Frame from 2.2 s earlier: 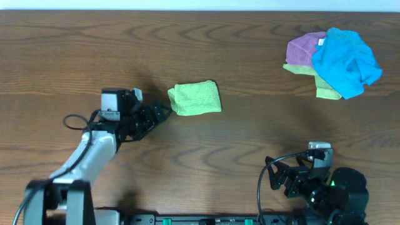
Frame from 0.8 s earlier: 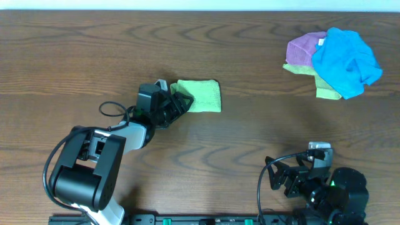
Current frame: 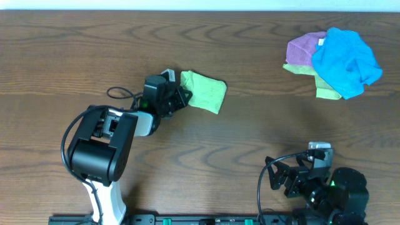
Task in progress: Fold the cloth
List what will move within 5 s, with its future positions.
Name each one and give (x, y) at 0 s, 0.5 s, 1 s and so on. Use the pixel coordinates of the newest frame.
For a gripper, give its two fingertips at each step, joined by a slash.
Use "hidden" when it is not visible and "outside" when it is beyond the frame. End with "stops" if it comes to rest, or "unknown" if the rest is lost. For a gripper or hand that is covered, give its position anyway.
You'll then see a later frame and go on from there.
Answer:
folded green cloth: (203, 91) (179, 55) (150, 26) (144, 36) (142, 50) (137, 53) stops
robot's left gripper: (191, 93)/(191, 92) (174, 51)/(174, 51) (135, 15)/(136, 15) (138, 43)/(138, 42) (126, 54)/(126, 53) (114, 63)/(130, 52) (101, 69)/(120, 55) (89, 54)/(115, 45) (93, 52)/(124, 47) (79, 78)/(114, 73) (88, 113)/(122, 109)

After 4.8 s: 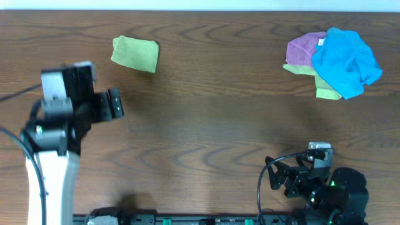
robot's left gripper: (84, 101)/(119, 97) (95, 135)/(127, 132) (103, 150)/(134, 149) (106, 161)/(137, 163) (106, 163)/(137, 166) stops
robot's right gripper: (267, 158)/(295, 157) (267, 159)/(295, 157) (267, 159)/(295, 157) (267, 159)/(295, 157) (267, 159)/(295, 157) (267, 159)/(295, 157) (267, 159)/(295, 157) (274, 149)/(305, 148) (273, 151)/(305, 146) (275, 152)/(307, 149) (276, 153)/(307, 150)

